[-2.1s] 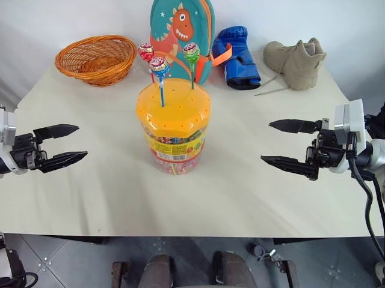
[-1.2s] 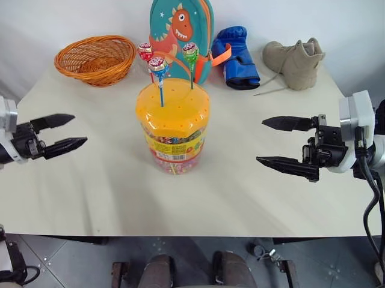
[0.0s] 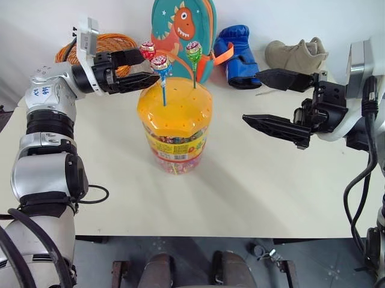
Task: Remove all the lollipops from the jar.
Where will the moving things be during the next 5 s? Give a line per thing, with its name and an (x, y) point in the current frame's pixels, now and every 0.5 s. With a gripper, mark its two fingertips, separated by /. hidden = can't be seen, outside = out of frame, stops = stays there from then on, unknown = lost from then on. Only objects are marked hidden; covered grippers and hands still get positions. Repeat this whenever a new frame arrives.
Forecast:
red lollipop: (150, 60) (150, 57) (127, 44) (102, 83) (99, 149) (105, 158) (102, 157) (104, 156) stops
blue lollipop: (162, 77) (162, 77) (159, 77) (160, 77) (164, 76) (163, 76) (163, 75) (166, 74) (168, 72) (156, 49) (132, 68)
green lollipop: (194, 62) (195, 61) (192, 61) (193, 61) (195, 61) (194, 61) (195, 61) (199, 60) (202, 60) (199, 59) (198, 60)
left gripper: (148, 55)/(160, 76) (156, 61)/(160, 71) (140, 53)/(142, 58) (116, 91)/(117, 94) (107, 153)/(109, 154) (108, 147)/(115, 153) (110, 113)/(124, 126) (148, 90)/(156, 108) (182, 73)/(183, 91) (172, 63)/(174, 68) (148, 80)/(149, 84)
right gripper: (255, 74)/(242, 117) (256, 77)/(243, 118) (256, 81)/(247, 121) (250, 98)/(248, 138) (243, 117)/(247, 156) (245, 115)/(251, 156) (257, 110)/(266, 158) (279, 112)/(281, 157) (298, 112)/(294, 156) (295, 107)/(292, 152) (286, 107)/(286, 151)

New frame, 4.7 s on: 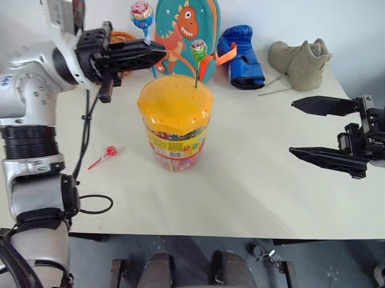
red lollipop: (105, 156) (105, 156) (105, 156) (105, 156) (105, 156) (101, 158) (97, 159) stops
blue lollipop: (146, 33) (120, 99) (112, 148) (125, 166) (128, 172) (125, 173) (121, 175) stops
green lollipop: (199, 60) (197, 60) (196, 61) (196, 61) (196, 61) (191, 60) (185, 60) (183, 60) (185, 38) (211, 20) (272, 122)
left gripper: (165, 48)/(167, 53) (133, 108)/(134, 111) (119, 153)/(121, 155) (124, 167)/(131, 172) (117, 147)/(130, 162) (106, 95)/(109, 123) (90, 90)/(92, 121) (89, 105)/(93, 136) (98, 107)/(101, 140) (106, 110)/(107, 143) (119, 128)/(114, 166)
right gripper: (291, 104)/(289, 149) (281, 109)/(284, 152) (272, 123)/(279, 165) (264, 137)/(274, 180) (261, 124)/(268, 166) (251, 85)/(247, 122) (226, 64)/(217, 93) (195, 60)/(184, 80) (179, 38)/(171, 49) (196, 23)/(194, 27) (262, 124)/(261, 126)

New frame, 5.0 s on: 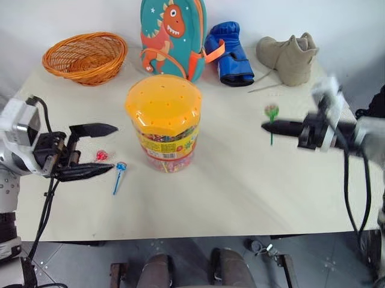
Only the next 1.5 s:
green lollipop: (272, 122) (252, 154) (213, 161) (205, 161)
left gripper: (119, 128)/(114, 166) (129, 143)/(124, 181) (126, 135)/(128, 167) (109, 132)/(116, 161)
right gripper: (262, 124)/(261, 126) (258, 153)/(252, 157) (261, 138)/(249, 150) (250, 137)/(246, 163)

